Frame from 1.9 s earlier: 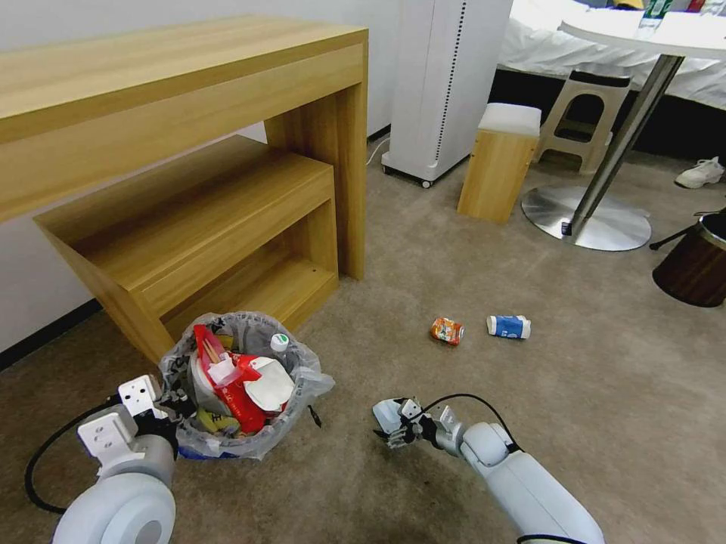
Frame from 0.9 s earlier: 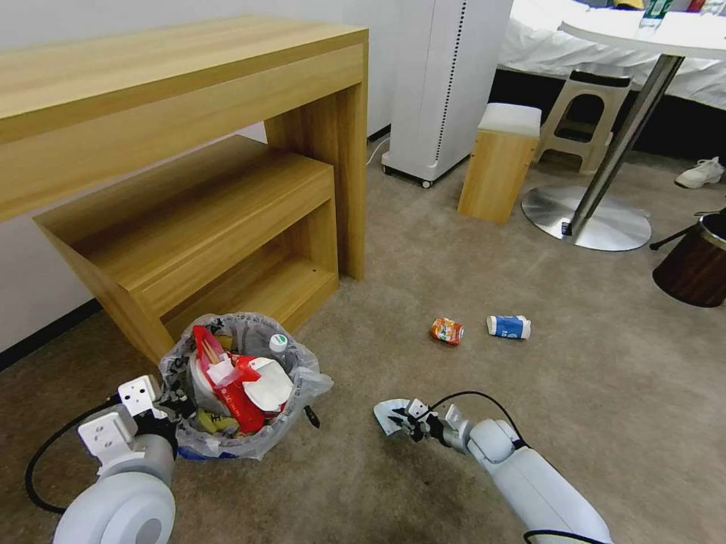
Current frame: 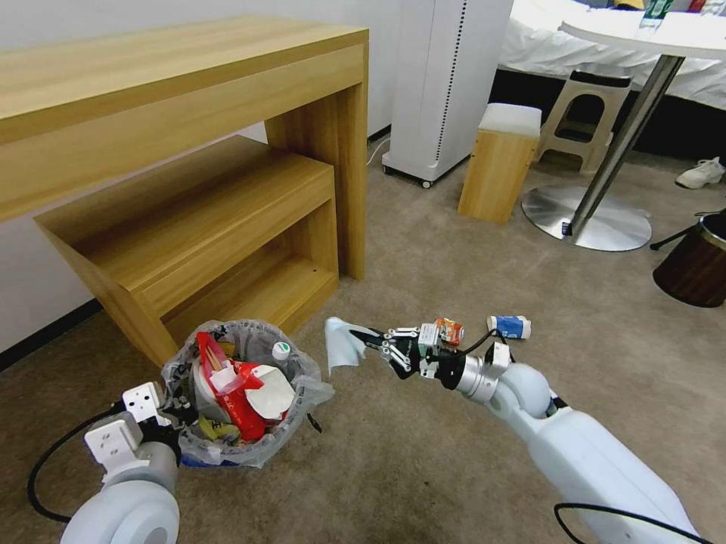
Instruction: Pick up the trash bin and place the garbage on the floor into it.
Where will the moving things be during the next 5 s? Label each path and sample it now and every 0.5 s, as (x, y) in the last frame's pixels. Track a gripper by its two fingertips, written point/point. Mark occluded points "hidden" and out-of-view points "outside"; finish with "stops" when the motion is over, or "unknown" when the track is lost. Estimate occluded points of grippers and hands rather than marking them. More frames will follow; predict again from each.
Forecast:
trash bin with plastic liner: (243, 394) (252, 396) (257, 395) (251, 388) (243, 383) (229, 388) (231, 386) stops
light blue face mask: (346, 345) (274, 359) (250, 377) (264, 377) (227, 390) (214, 393) stops
crushed orange soda can: (447, 331) (447, 331) (447, 331) (447, 331) hidden (447, 331) (447, 331) (442, 330) (402, 323) (403, 337) (404, 352)
blue and white paper cup: (508, 326) (508, 326) (508, 326) (508, 326) (508, 326) (508, 326) (508, 326) (504, 325) (458, 312) (461, 325) (464, 338)
robot's left gripper: (180, 391)/(180, 391) (191, 394)/(191, 394) (192, 388)/(193, 387) (188, 383)/(188, 383) (179, 379)/(179, 379) (163, 386)/(163, 385) stops
robot's right gripper: (353, 333)/(353, 333) (285, 332)/(285, 332) (242, 372)/(242, 373) (299, 345)/(299, 381) (375, 277)/(355, 320) (529, 262)/(482, 277) (578, 293)/(526, 300) (576, 293)/(523, 300) (572, 295)/(520, 302) (562, 298)/(511, 306) (559, 296)/(508, 305)

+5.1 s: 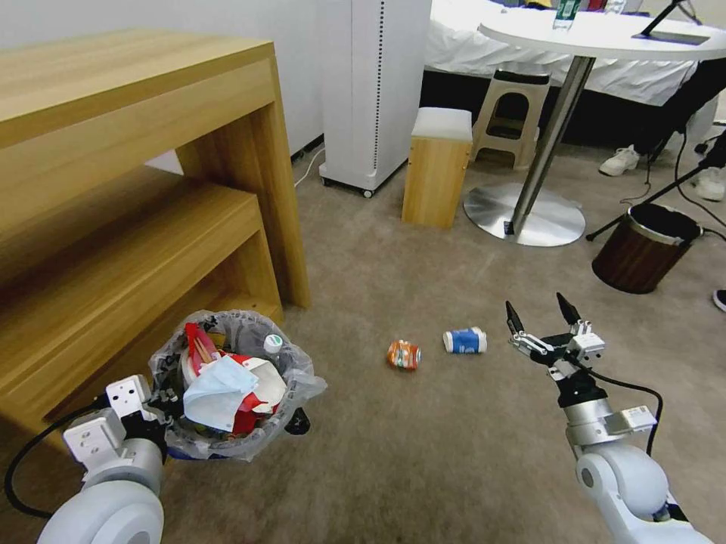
trash bin with plastic liner: (235, 386) (237, 387) (245, 406) (256, 437) (261, 451) (260, 450) (260, 449) (261, 442) stops
light blue face mask: (219, 392) (224, 394) (233, 414) (244, 448) (246, 458) (244, 457) (246, 455) (248, 449) stops
crushed orange soda can: (404, 355) (411, 417) (414, 439) (414, 435) (414, 435) (414, 435) (413, 436) (411, 439) (410, 442) (412, 442) (405, 413)
blue and white paper cup: (465, 341) (481, 397) (487, 418) stops
robot's left gripper: (168, 382)/(168, 382) (170, 382)/(170, 382) (172, 383)/(173, 383) (187, 422)/(188, 422) (197, 440)/(197, 439) (195, 438)/(195, 438) (190, 438)/(191, 438) (194, 431)/(195, 431) stops
robot's right gripper: (559, 296)/(508, 305) (548, 298)/(499, 307) (525, 308)/(478, 317) (512, 321)/(467, 336) (461, 383)/(427, 399) (464, 425)/(428, 422) (424, 433)/(394, 426) (433, 451)/(398, 441) (427, 467)/(398, 456) (432, 451)/(416, 445) (429, 441)/(427, 440)

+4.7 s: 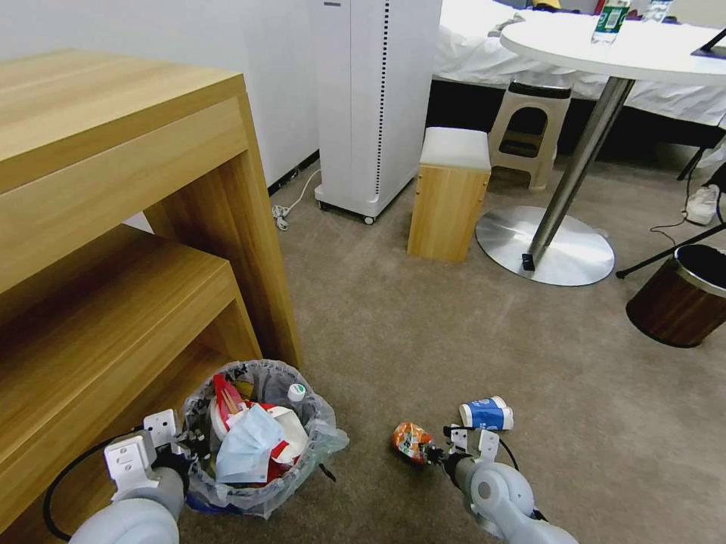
trash bin with plastic liner: (261, 439) (260, 439) (284, 449) (299, 449) (299, 445) (290, 431) (287, 424) stops
light blue face mask: (250, 445) (250, 445) (273, 456) (286, 458) (285, 457) (276, 444) (273, 439) stops
crushed orange soda can: (413, 442) (399, 394) (340, 360) (299, 379) (293, 395) (282, 386) (279, 381) stops
robot's left gripper: (196, 428)/(196, 428) (196, 429)/(196, 429) (215, 436)/(215, 436) (235, 436)/(235, 436) (235, 431)/(235, 431) (225, 419)/(225, 419) (222, 415)/(222, 415) stops
robot's right gripper: (432, 449)/(421, 445) (425, 404)/(422, 404) (370, 338)/(368, 341) (318, 367)/(316, 370) (330, 367)/(321, 383) (412, 345)/(386, 372) (497, 393)/(459, 405) (549, 437)/(506, 438) (537, 411)/(498, 414) (526, 410)/(492, 416) (518, 412)/(504, 414)

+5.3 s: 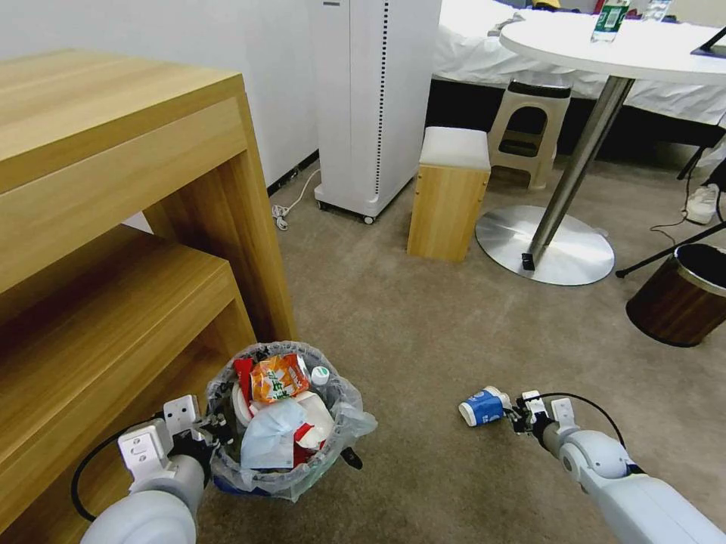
blue and white paper cup: (484, 407) (476, 403) (467, 410) (466, 414) (460, 416) (454, 418) (454, 418) (454, 418) (454, 417) (455, 423) (452, 415)
robot's right gripper: (513, 408)/(506, 410) (505, 409)/(505, 409) (490, 389)/(480, 394) (492, 391)/(469, 410) (479, 392)/(457, 417) (472, 396)/(455, 417) (466, 405)/(461, 412) (445, 398)/(441, 408) (454, 408)/(443, 437) (459, 410)/(450, 431) (460, 421)/(458, 424)

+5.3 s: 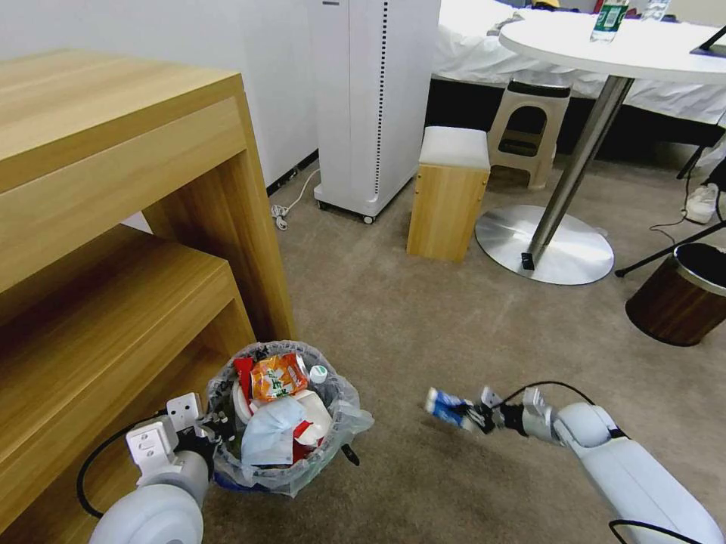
trash bin with plastic liner: (286, 418) (292, 427) (309, 440) (303, 429) (294, 424) (293, 433) (305, 445) (309, 445) stops
light blue face mask: (271, 432) (278, 441) (295, 450) (289, 444) (279, 442) (277, 450) (288, 460) (292, 461) stops
crushed orange soda can: (278, 376) (285, 385) (301, 396) (296, 386) (287, 385) (285, 398) (297, 408) (302, 410) (307, 411) stops
blue and white paper cup: (450, 410) (378, 355) (307, 373) (293, 401) (276, 431) (271, 455) (283, 464) (286, 465) stops
robot's left gripper: (221, 409)/(221, 409) (228, 417)/(228, 417) (243, 423)/(244, 423) (243, 419)/(243, 419) (229, 410)/(229, 410) (225, 423)/(225, 423) (252, 439)/(253, 438) (252, 440)/(262, 434) (216, 421)/(253, 407) (218, 358)/(277, 365) (190, 344)/(255, 347)
robot's right gripper: (449, 407)/(449, 407) (383, 356)/(383, 357) (319, 371)/(319, 371) (301, 392)/(302, 400) (346, 345)/(347, 384) (419, 290)/(402, 333) (437, 282)/(410, 318) (439, 284)/(411, 320) (441, 282)/(408, 315) (514, 278)/(467, 294) (599, 285)/(540, 289)

